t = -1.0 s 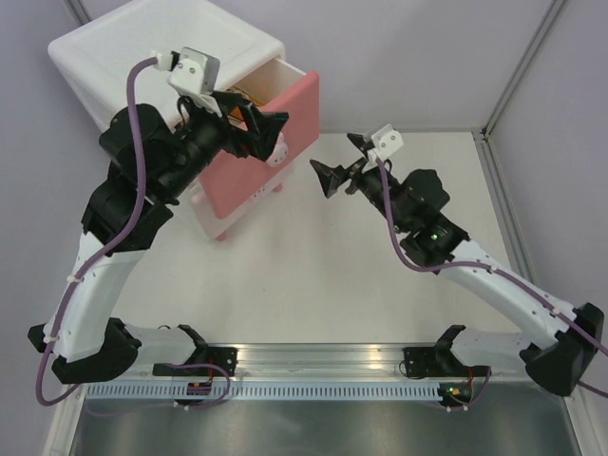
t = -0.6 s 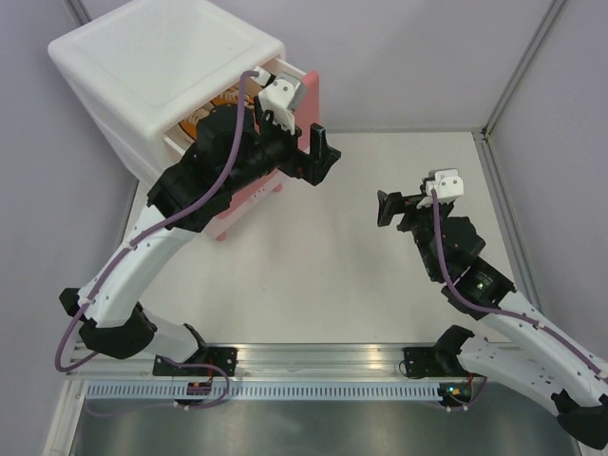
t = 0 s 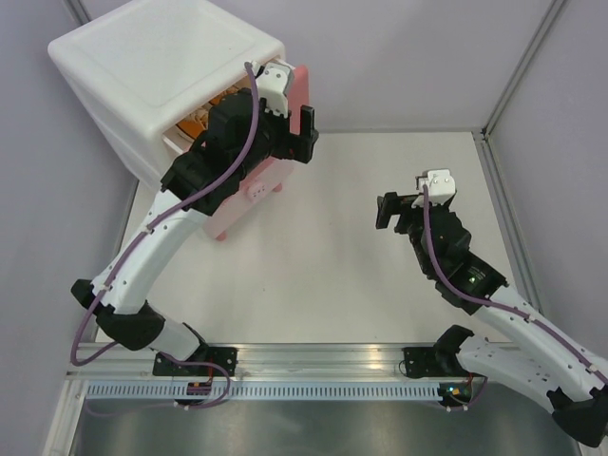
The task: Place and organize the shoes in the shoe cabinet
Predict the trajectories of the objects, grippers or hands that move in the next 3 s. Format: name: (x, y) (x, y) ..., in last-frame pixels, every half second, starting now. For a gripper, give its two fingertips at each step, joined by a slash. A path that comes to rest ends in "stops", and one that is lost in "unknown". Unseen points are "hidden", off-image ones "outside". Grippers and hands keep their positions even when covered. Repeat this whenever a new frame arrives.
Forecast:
dark pink drawer with bunny knob: (237, 133) (225, 126) stops
robot's left gripper: (275, 121)/(314, 133) (255, 114)/(294, 121) (253, 113)/(291, 120) (218, 111)/(260, 116) (167, 153)/(211, 149) (126, 215)/(168, 201) (118, 243)/(156, 224)
robot's right gripper: (379, 197)/(417, 193) (368, 195)/(405, 189) (369, 193)/(405, 187) (372, 187)/(408, 185) (401, 175)/(433, 187) (437, 186)/(465, 206) (443, 191)/(471, 211)

